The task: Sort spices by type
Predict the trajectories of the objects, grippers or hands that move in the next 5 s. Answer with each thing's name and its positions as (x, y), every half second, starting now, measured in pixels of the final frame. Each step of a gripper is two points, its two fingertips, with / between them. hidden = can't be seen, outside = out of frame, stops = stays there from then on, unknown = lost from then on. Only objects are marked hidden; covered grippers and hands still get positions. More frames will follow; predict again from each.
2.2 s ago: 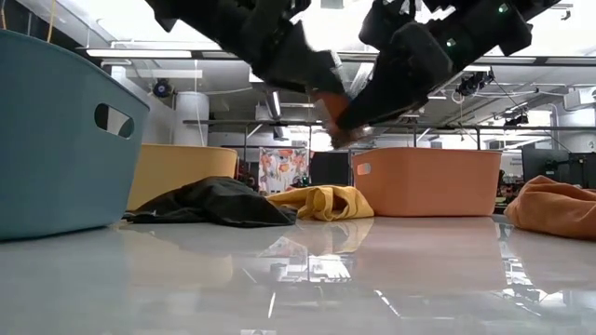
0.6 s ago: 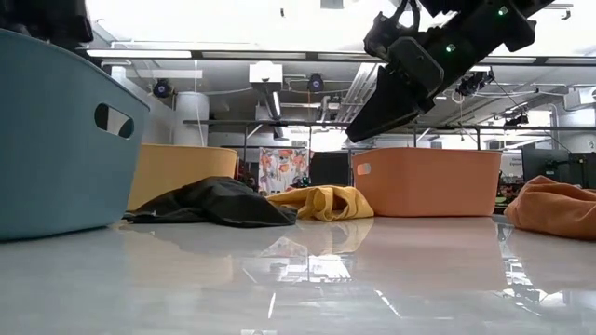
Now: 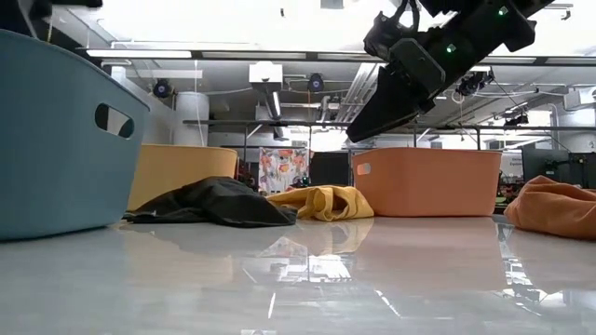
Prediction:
robot's left gripper: (80, 114)/(61, 87) (125, 56)/(139, 60) (96, 120)/(122, 127) (120, 120)/(121, 120) (107, 130)/(107, 130) (102, 136)/(102, 136) (139, 136)/(139, 136) (136, 140)/(136, 140) (123, 134)/(122, 133) (170, 111)/(167, 111) (124, 82)/(109, 67)
robot's right gripper: (346, 136)/(350, 140) (346, 136)/(350, 140) (345, 135)/(349, 139) (345, 135)/(349, 139) (345, 135)/(349, 139) (343, 136)/(349, 141) (343, 137)/(348, 141) (343, 137)/(348, 141) (343, 137)/(348, 140) (326, 135)/(335, 139) (292, 30)/(296, 54)

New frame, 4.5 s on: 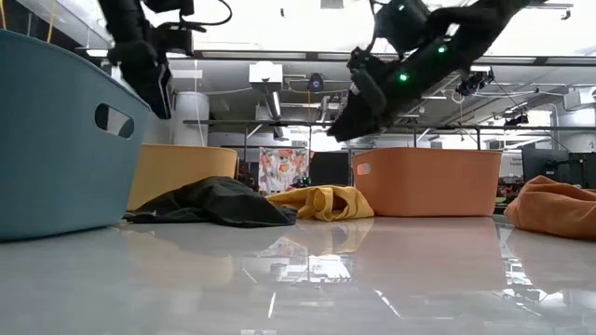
robot's left gripper: (170, 111)/(167, 111) (124, 82)/(109, 67) (96, 153)/(65, 153) (113, 179)/(80, 185) (111, 188)/(92, 193) (172, 86)/(171, 85) (146, 13)/(147, 10) (187, 111)/(193, 111) (196, 158)/(196, 158) (191, 160)/(193, 161) (186, 161)/(187, 161)
robot's right gripper: (326, 135)/(335, 139) (292, 30)/(296, 54) (291, 38)/(299, 62) (287, 31)/(299, 57) (290, 38)/(301, 61) (292, 43)/(302, 65) (294, 47)/(303, 69) stops

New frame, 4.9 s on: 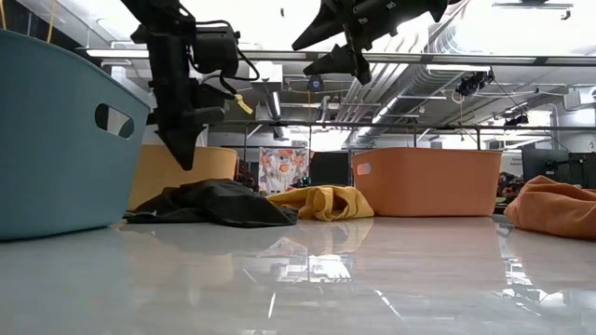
thyme jar with green label: hidden hidden hidden hidden hidden hidden hidden hidden hidden (191, 151) (205, 76)
black cloth: (210, 205) (210, 205) (210, 205) (214, 205) (223, 205) stops
robot's left gripper: (189, 160)/(189, 160) (179, 161)/(189, 163) (175, 175)/(192, 180) (173, 178)/(193, 180) (175, 180)/(199, 178) (199, 163)/(224, 161) (177, 168)/(212, 167) (175, 191)/(212, 184) (169, 207)/(201, 205) (170, 165)/(188, 163) (175, 79)/(179, 69)
robot's right gripper: (294, 48)/(304, 71) (294, 48)/(304, 71) (295, 51)/(306, 74) (296, 53)/(306, 75) (296, 53)/(306, 75) (297, 54)/(307, 76) (302, 64)/(313, 84) (302, 64)/(313, 85) (303, 65)/(313, 85) (303, 65)/(313, 85) outside/(284, 24)

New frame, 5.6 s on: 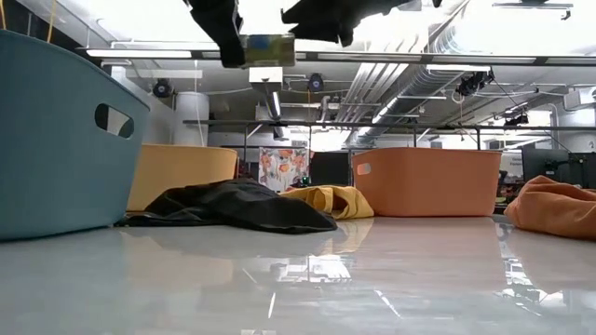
thyme jar with green label: (260, 51) (250, 39) (254, 27) (261, 20) (271, 18) (283, 23) hidden hidden hidden hidden hidden
robot's left gripper: (246, 60)/(244, 57) (237, 45)/(235, 43) (242, 36)/(240, 33) (257, 25)/(255, 22) (255, 29)/(251, 25) (210, 38)/(211, 27) (237, 3)/outside outside outside outside outside
robot's right gripper: (283, 20)/(289, 34) (274, 10)/(284, 32) (266, 9)/(277, 29) outside/(271, 17) (267, 1)/(271, 14) (288, 12)/(292, 24) outside outside outside outside outside

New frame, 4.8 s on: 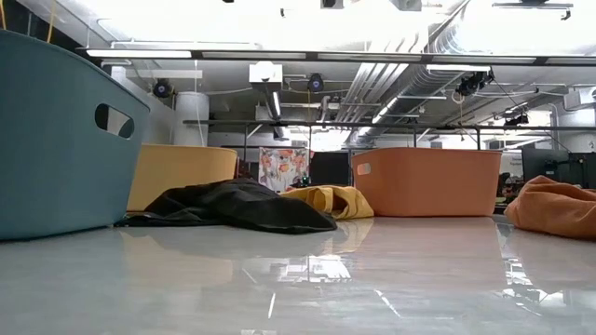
robot's left gripper: outside outside outside (30, 24)/outside (4, 112)/outside (13, 142)/outside (19, 101)/outside outside outside stops
robot's right gripper: outside outside outside outside/(313, 10) outside/(315, 18) outside/(315, 19) outside/(315, 18) outside/(315, 20) (318, 17)/(322, 36) stops

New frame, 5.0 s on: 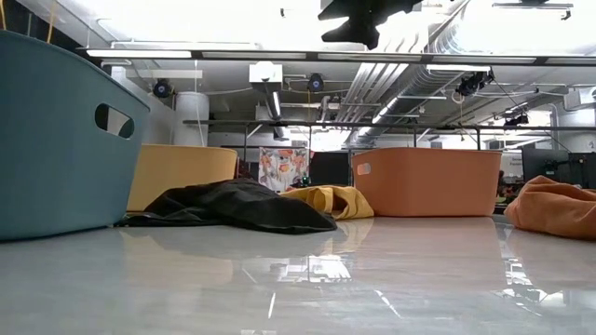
thyme jar with green label: hidden hidden hidden hidden hidden hidden hidden (5, 138) (24, 138) (47, 136) (113, 137)
blue plastic basket: (54, 140) (54, 140) (54, 140) (54, 140) (57, 140) (63, 140) (67, 141) (70, 142) stops
robot's left gripper: outside outside outside outside outside outside outside outside outside outside (111, 51)/(111, 51)

